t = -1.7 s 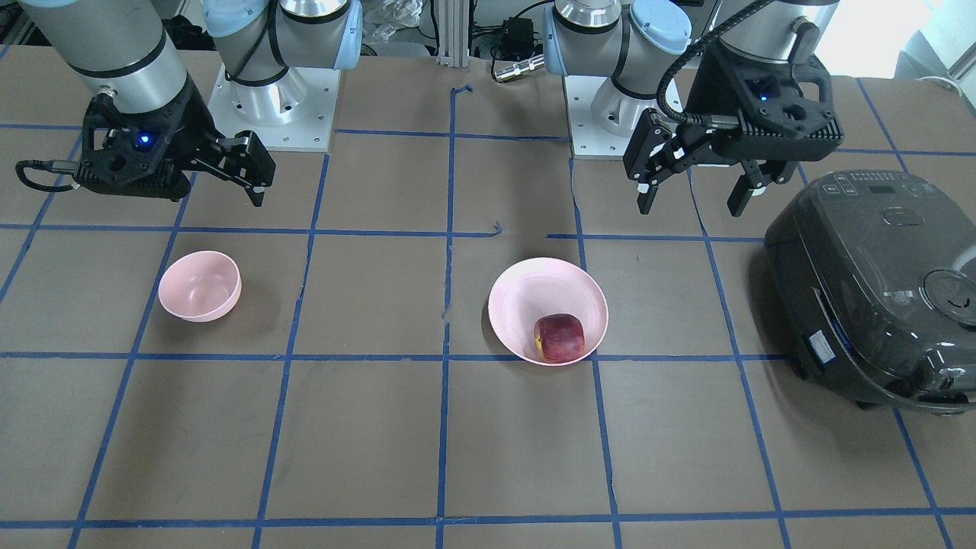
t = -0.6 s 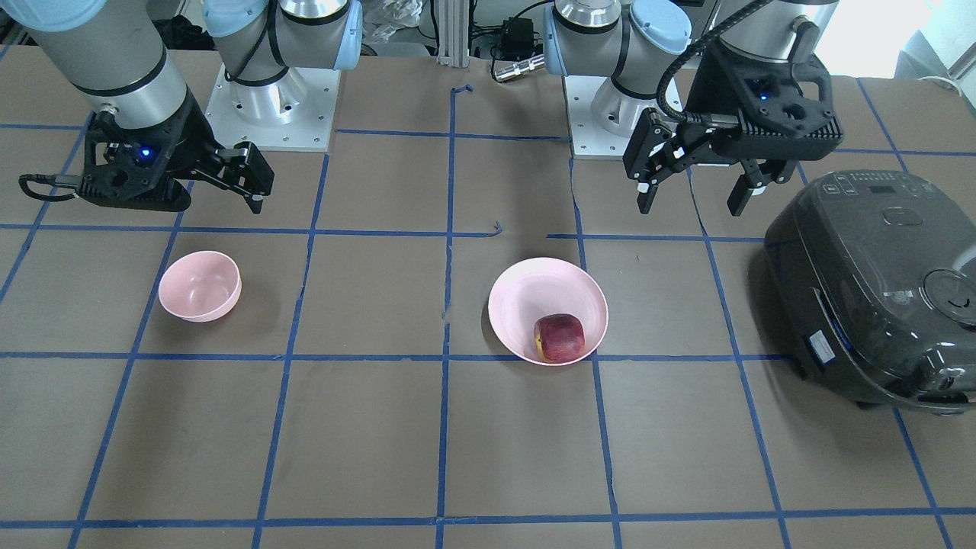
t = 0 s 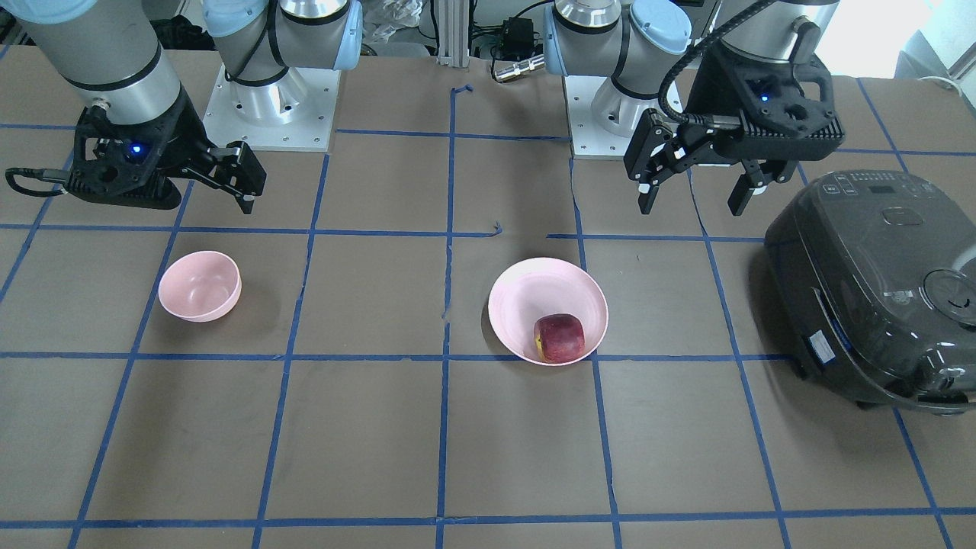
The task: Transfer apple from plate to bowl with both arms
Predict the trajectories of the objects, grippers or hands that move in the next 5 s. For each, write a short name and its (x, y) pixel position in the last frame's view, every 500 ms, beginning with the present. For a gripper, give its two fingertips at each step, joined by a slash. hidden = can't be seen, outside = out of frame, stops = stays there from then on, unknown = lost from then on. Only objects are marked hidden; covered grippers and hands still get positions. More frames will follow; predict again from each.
robot's left gripper: (729, 211)/(647, 210) (729, 211)/(647, 210) (728, 210)/(646, 210) (702, 205)/(625, 204) (630, 270)/(562, 269) (599, 314)/(539, 315) (592, 334)/(535, 337) (589, 337)/(533, 340) (586, 335)/(532, 339) stops
robot's right gripper: (248, 207)/(173, 201) (243, 205)/(167, 198) (244, 205)/(169, 198) (245, 207)/(171, 200) (246, 209)/(171, 203) (245, 212)/(170, 206) (239, 215)/(164, 210) (223, 219)/(148, 217) (175, 239)/(106, 247) (170, 267)/(109, 281) (187, 287)/(130, 304)

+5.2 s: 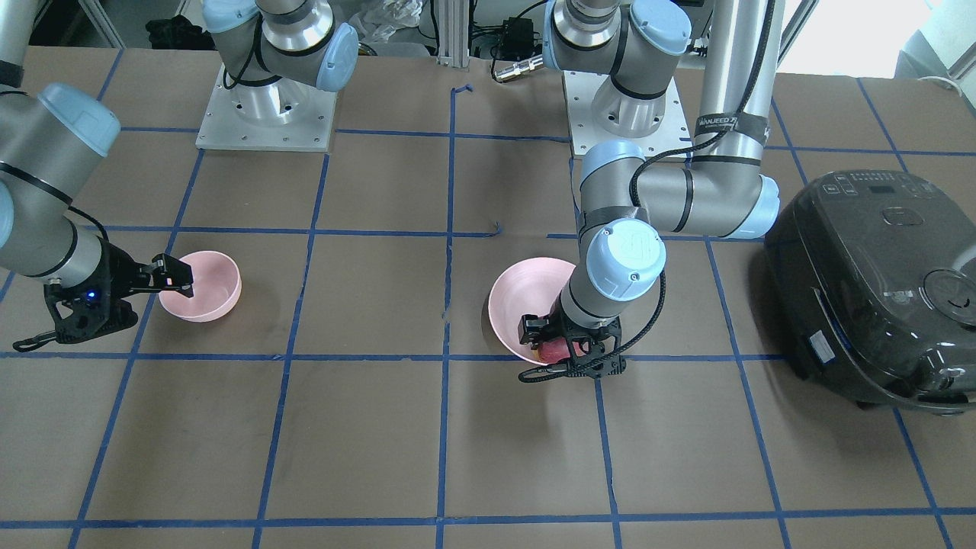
red apple: (560, 340) (568, 335) (575, 329) (583, 324) (588, 321) (595, 322) (603, 323) (608, 323) (611, 323) (597, 322) (527, 324)
small pink bowl: (200, 287) (201, 288) (202, 289) (203, 290) (214, 277) (270, 285) (320, 295) (343, 302) (363, 308) stops
robot's left gripper: (578, 341)/(532, 344) (579, 339)/(538, 342) (598, 333)/(557, 337) (603, 322)/(561, 327) (608, 319)/(565, 324) (615, 319)/(572, 325) (626, 321)/(582, 326) (631, 321)/(587, 325) (633, 320)/(589, 325) (623, 320)/(579, 325) (555, 324)/(511, 330)
robot's right gripper: (189, 292)/(133, 309) (191, 301)/(138, 316) (193, 299)/(157, 310) (177, 302)/(174, 303) (186, 289)/(183, 290) (237, 290)/(235, 291) (302, 305)/(299, 306) (329, 311)/(326, 312) (338, 307)/(323, 309) (342, 302)/(289, 310) (299, 276)/(233, 282)

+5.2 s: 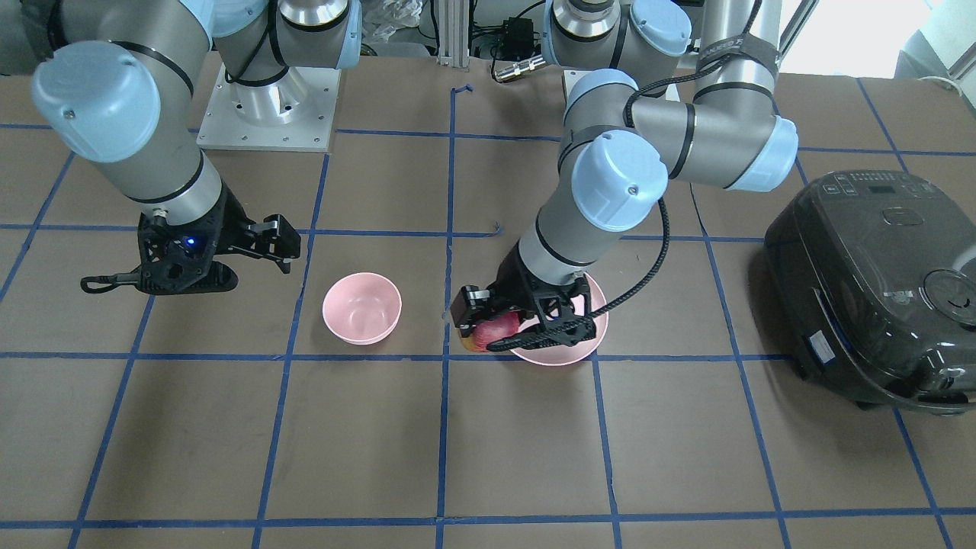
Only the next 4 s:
red apple: (493, 325) (420, 319) (386, 316) (379, 314) (372, 313) (367, 313) stops
robot's left gripper: (511, 324)/(467, 330) (432, 315)/(387, 322) (402, 311)/(358, 319) (388, 305)/(345, 313) (392, 299)/(334, 305) (440, 301)/(379, 303) (581, 273)/(514, 274) (681, 219)/(604, 218) (724, 203)/(645, 200)
robot's right gripper: (286, 267)/(218, 272) (264, 251)/(192, 254) (246, 251)/(173, 252) (235, 251)/(162, 251) (236, 247)/(164, 247) (228, 244)/(154, 245) (252, 227)/(177, 223) (272, 215)/(197, 211) (272, 216)/(197, 212)

